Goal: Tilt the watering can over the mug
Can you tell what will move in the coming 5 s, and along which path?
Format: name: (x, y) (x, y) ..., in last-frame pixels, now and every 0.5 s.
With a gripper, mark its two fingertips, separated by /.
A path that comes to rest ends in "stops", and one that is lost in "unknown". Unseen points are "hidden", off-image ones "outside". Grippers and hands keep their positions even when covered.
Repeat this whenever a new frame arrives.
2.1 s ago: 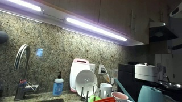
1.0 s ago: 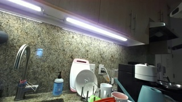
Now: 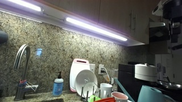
gripper: (174, 42)/(177, 34) (166, 51)/(162, 45) (173, 51)/(167, 47) outside/(179, 47) (176, 59)/(167, 57) (175, 59)/(166, 58) (173, 64)/(165, 65) (162, 69)/(154, 72) (154, 70)/(146, 73) (151, 70)/(142, 73) (151, 71)/(142, 74)

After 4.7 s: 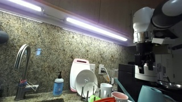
gripper: (151, 70)/(142, 73) (153, 72)/(145, 76) (170, 82)/(162, 87) (170, 90)/(164, 96) (168, 94)/(161, 100) (168, 94)/(161, 100) (170, 95)/(163, 100) (170, 98)/outside (167, 96)/outside (169, 95)/(167, 101) (166, 95)/outside

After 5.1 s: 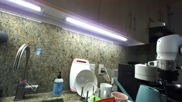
teal watering can: (146, 96) (146, 96) (144, 95) (143, 95) (142, 95) (142, 94) (142, 93) (143, 92) (143, 92) (144, 92) (145, 91)
gripper: (166, 96)/outside (167, 101)/outside (165, 101)/(165, 101) (159, 96)/(160, 97) (156, 94)/(157, 94) (155, 93)/(155, 93) (154, 89)/(153, 89) (153, 85)/(153, 86) (153, 86)/(153, 86) (153, 85)/(152, 85) (152, 82)/(152, 82)

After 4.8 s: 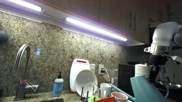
teal watering can: (144, 91) (147, 90) (151, 88) (155, 88) (156, 88) (157, 88) (156, 89) (156, 89) (158, 89) (158, 89) (156, 89)
gripper: (152, 83)/(152, 83) (151, 80)/(151, 80) (153, 76)/(152, 76) (154, 74)/(154, 74) (156, 73)/(156, 74) (158, 74)/(157, 75) (158, 75)/(157, 75) (158, 74)/(157, 75) (158, 74)/(158, 74) (158, 75)/(158, 75) (159, 76)/(158, 77)

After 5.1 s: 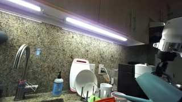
teal watering can: (155, 90) (151, 90) (147, 91) (144, 93) (142, 93) (141, 92) (139, 92) (137, 91) stops
mug with pink interior: (119, 98) (119, 98) (118, 98) (116, 97) (113, 96) (113, 96) (112, 96) (112, 95) stops
gripper: (159, 77)/(159, 77) (160, 83)/(160, 83) (158, 83)/(158, 83) (158, 87)/(157, 88) (157, 88)/(156, 89) (156, 88)/(155, 88) (156, 89)/(155, 89) stops

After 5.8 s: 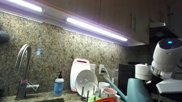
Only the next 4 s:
teal watering can: (136, 92) (136, 92) (137, 93) (139, 94) (140, 94) (139, 94) (139, 94) (140, 94) (141, 94)
gripper: (156, 91)/(155, 91) (157, 92)/(155, 92) (158, 94)/(157, 94) (172, 98)/(161, 99) (179, 98)/(162, 101) (177, 97)/(162, 101) (178, 98)/outside (180, 99)/outside (178, 99)/(164, 101)

